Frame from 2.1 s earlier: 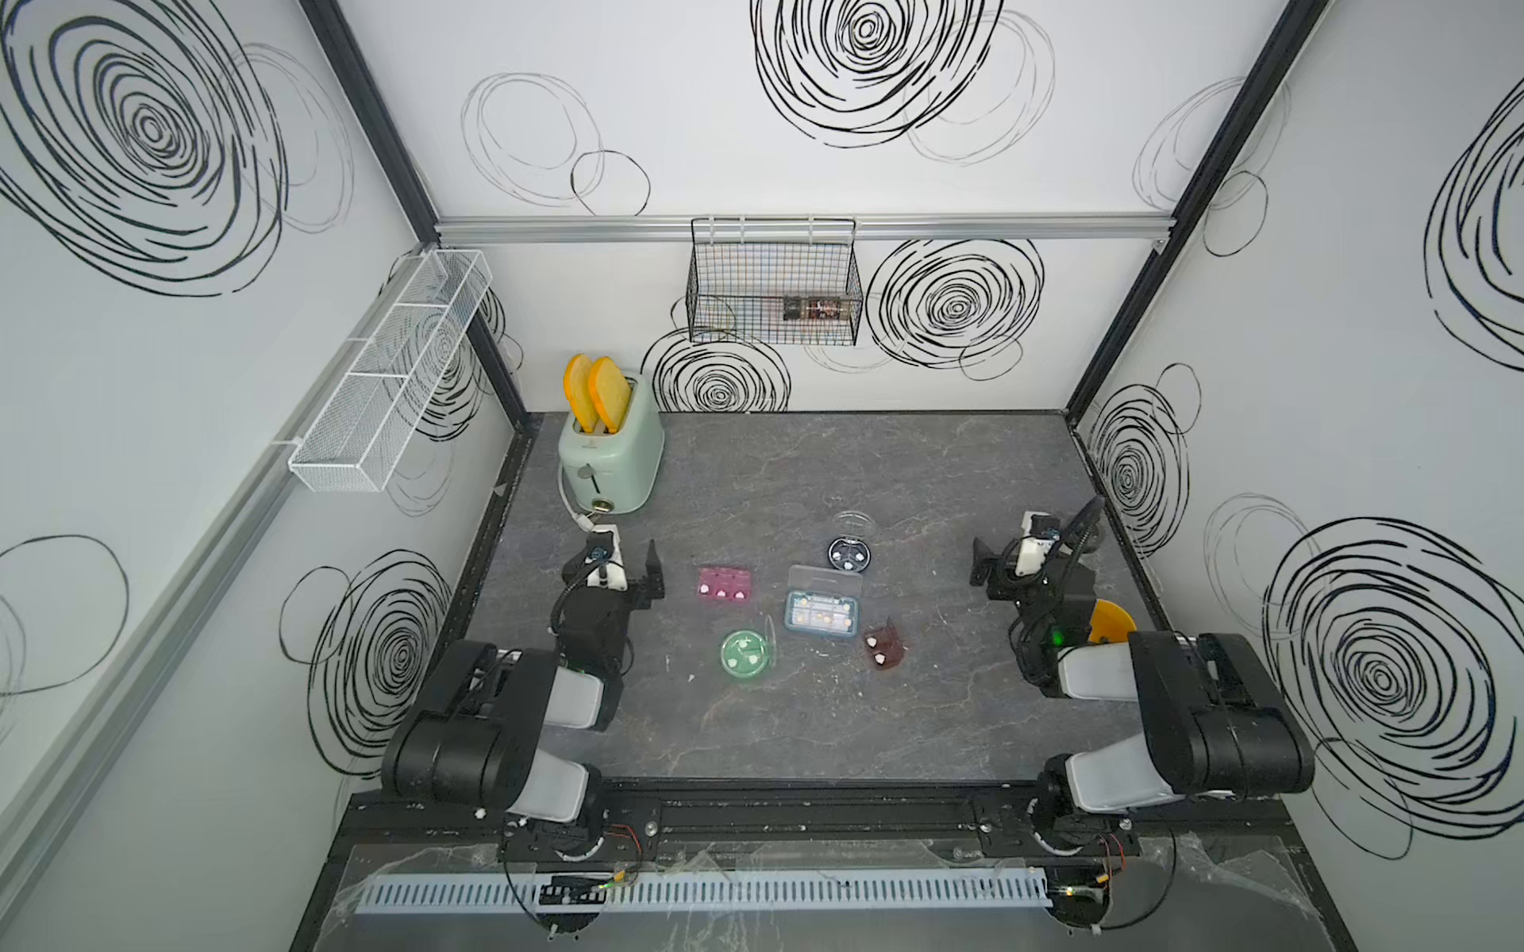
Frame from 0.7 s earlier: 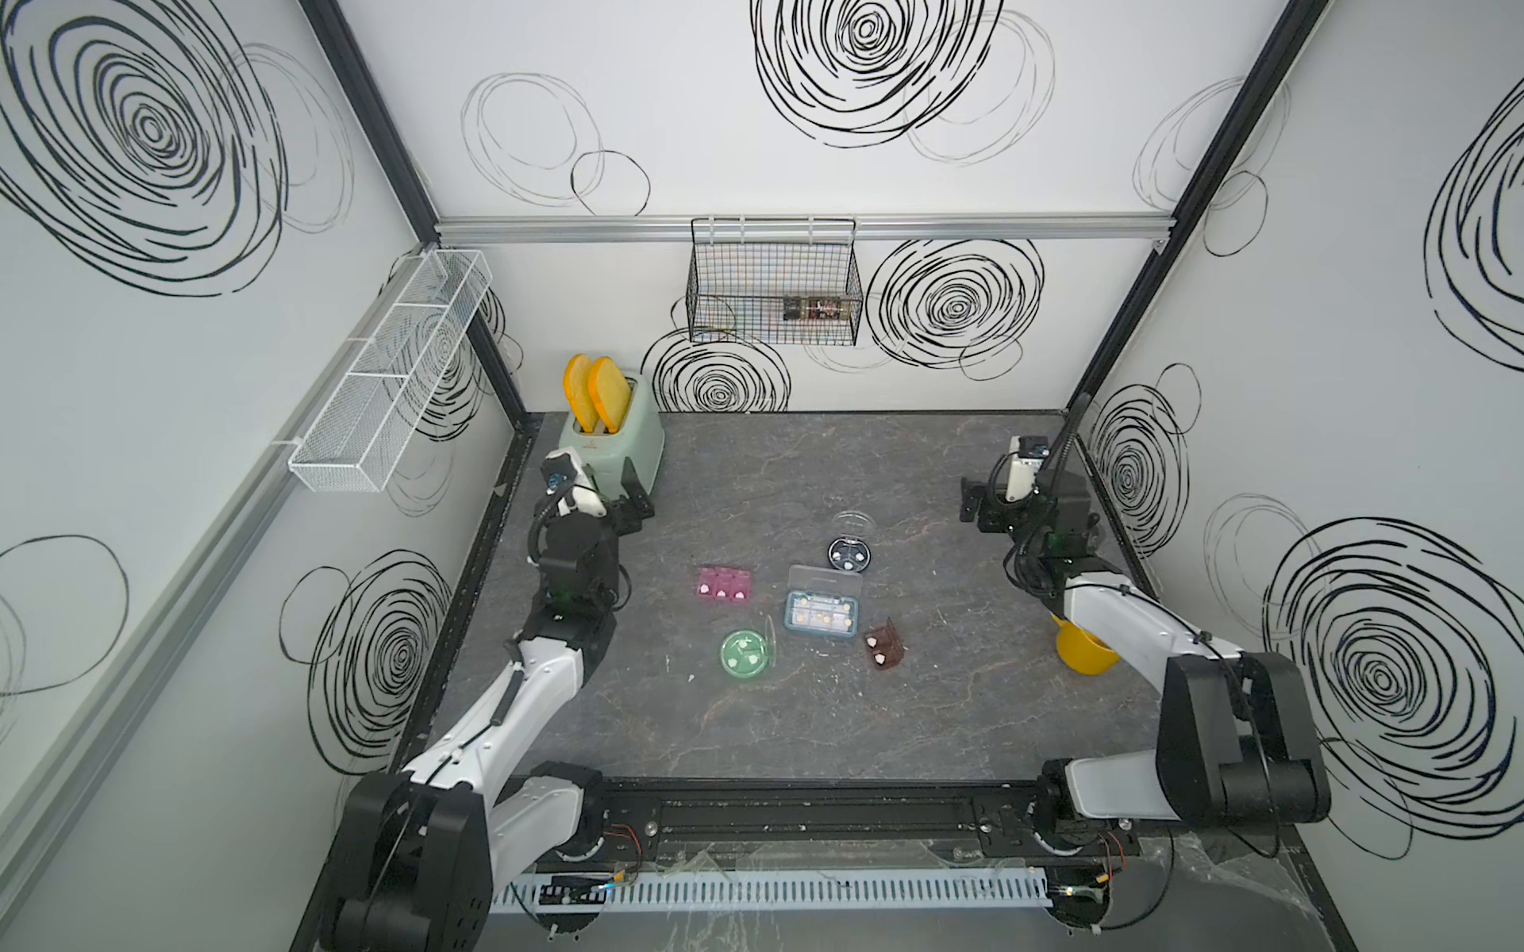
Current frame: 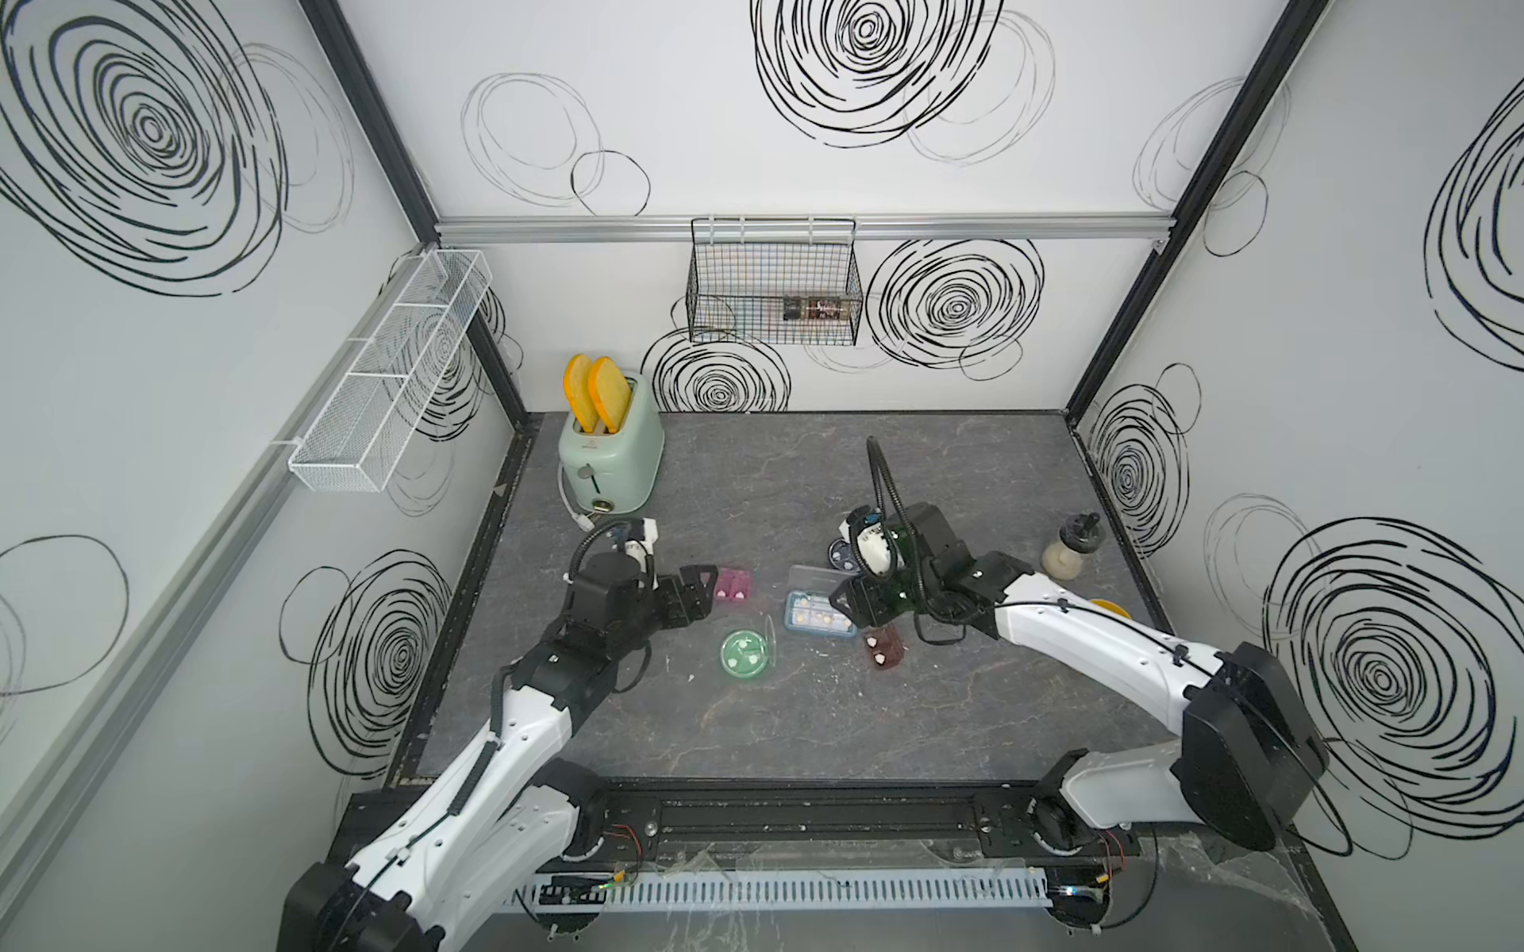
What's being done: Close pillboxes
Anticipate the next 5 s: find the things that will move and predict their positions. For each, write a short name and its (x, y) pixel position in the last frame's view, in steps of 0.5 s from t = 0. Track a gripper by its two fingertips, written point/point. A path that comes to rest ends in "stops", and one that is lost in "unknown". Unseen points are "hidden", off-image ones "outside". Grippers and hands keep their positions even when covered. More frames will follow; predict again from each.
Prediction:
robot's left gripper: (672, 579)/(715, 571) (689, 631)/(716, 623) (708, 652)/(728, 648) (723, 654)/(737, 652) (722, 656)/(736, 654) (719, 656)/(731, 653) (710, 659)/(729, 654) (719, 660)/(740, 657) (718, 659)/(739, 657) (724, 656)/(742, 655) (729, 653)/(742, 652)
robot's right gripper: (833, 600)/(861, 585) (780, 622)/(788, 617) (771, 627)/(780, 623) (758, 632)/(762, 630) (753, 641)/(756, 639) (750, 655)/(753, 653) (750, 659)/(754, 656) (749, 656)/(763, 648) (749, 650)/(769, 639) stops

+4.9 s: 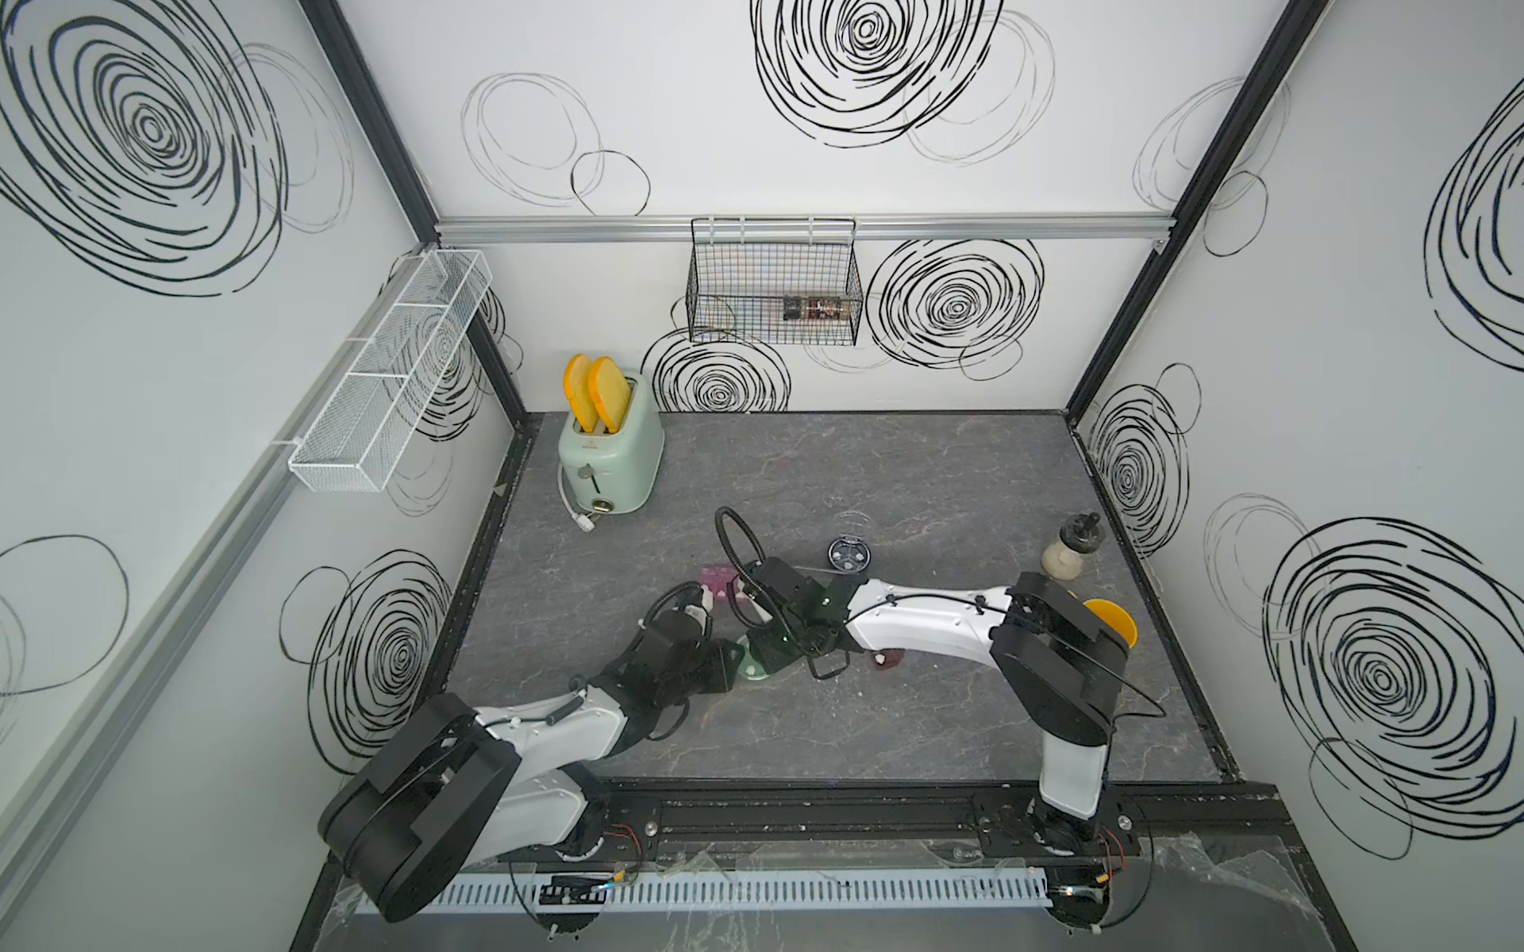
robot's left gripper: (728, 652)/(742, 651) (728, 656)/(741, 655) (726, 662)/(743, 661) (736, 616)/(759, 616) (766, 609)/(791, 611) (775, 619)/(799, 621) stops
robot's right gripper: (753, 655)/(776, 641) (752, 656)/(776, 642) (750, 657)/(776, 642) (771, 584)/(799, 572) (853, 547)/(869, 538) (853, 569)/(867, 549) (841, 561)/(850, 542) (833, 566)/(844, 541) (828, 571)/(836, 551) (827, 578)/(833, 564) (822, 586)/(828, 574)

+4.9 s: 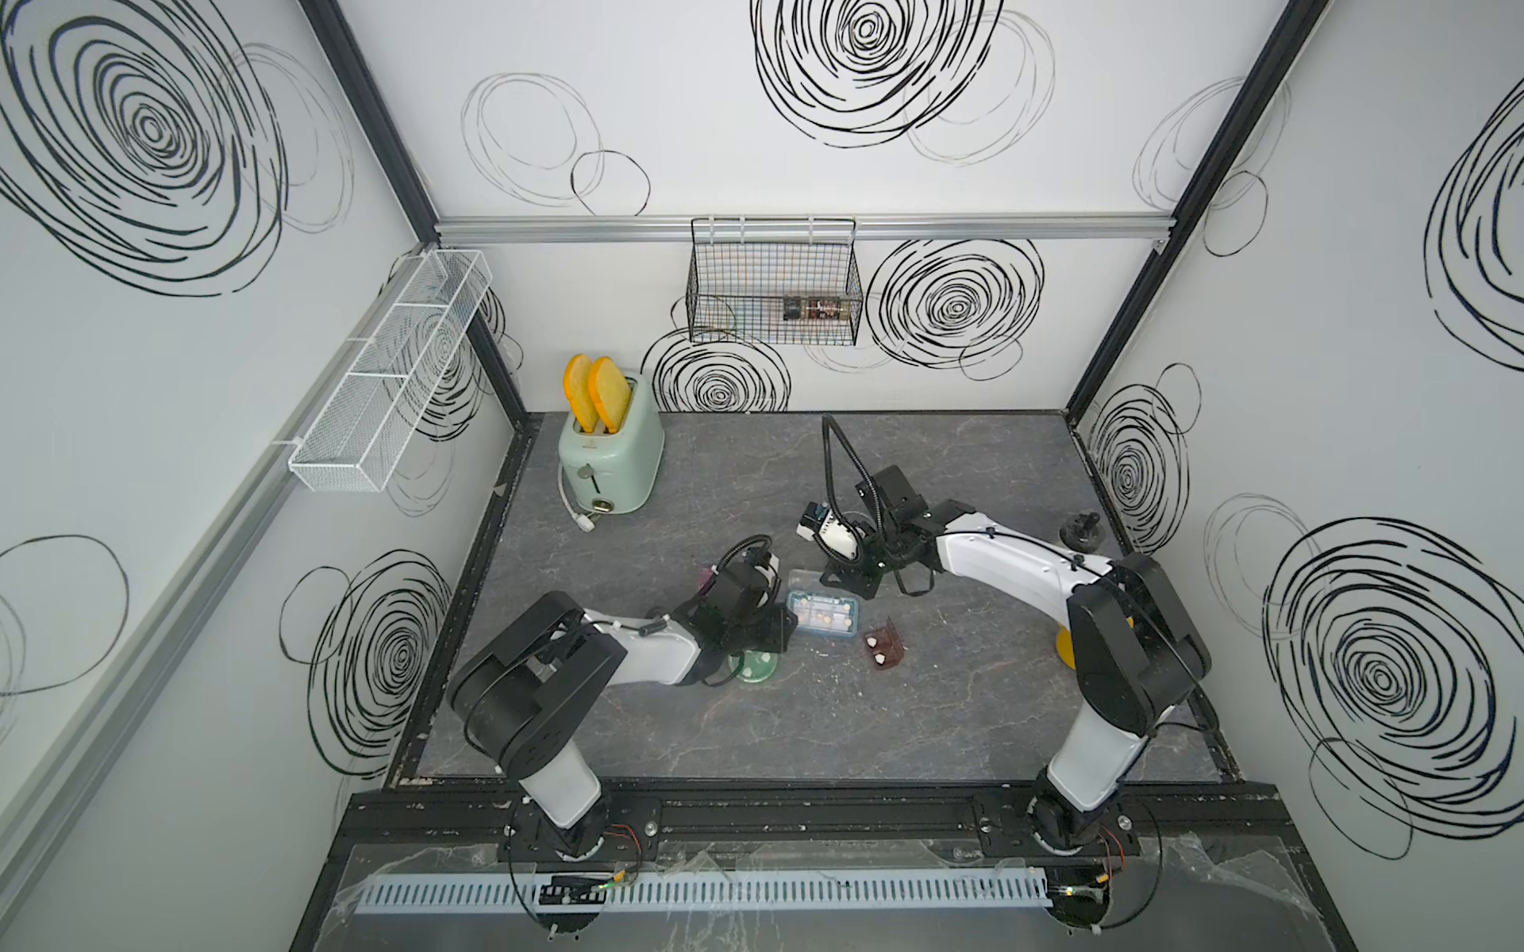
robot's right gripper: (822, 584)/(828, 571) (824, 596)/(829, 587) (821, 620)/(830, 605) (820, 623)/(829, 611) (817, 616)/(828, 603) (815, 612)/(836, 590) (814, 615)/(836, 593) (813, 618)/(834, 597) stops

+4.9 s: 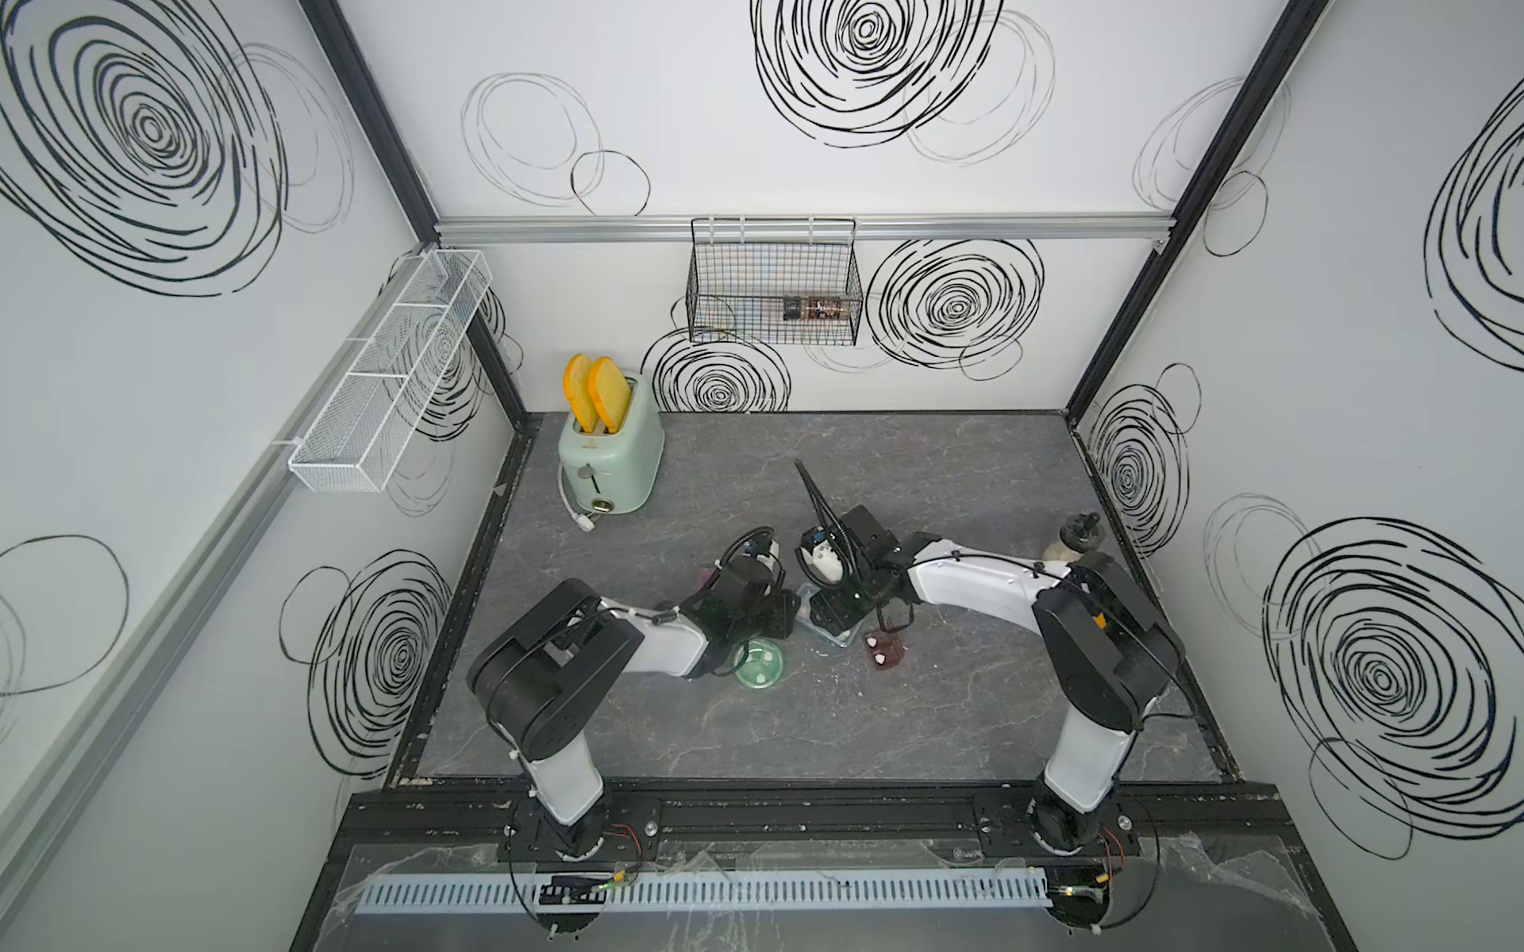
robot's left gripper: (775, 599)/(798, 602) (778, 600)/(799, 603) (770, 607)/(793, 610) (774, 577)/(800, 582) (722, 542)/(752, 542) (637, 547)/(661, 536) (672, 572)/(691, 563) (681, 581)/(700, 573) (690, 587)/(706, 581) stops
robot's right gripper: (817, 624)/(843, 603) (816, 624)/(842, 604) (819, 621)/(846, 601) (820, 598)/(847, 577) (811, 573)/(840, 550) (781, 550)/(803, 523) (752, 548)/(765, 531) (745, 567)/(756, 553) (743, 569)/(751, 559) (740, 575)/(746, 567) (740, 589)/(748, 579)

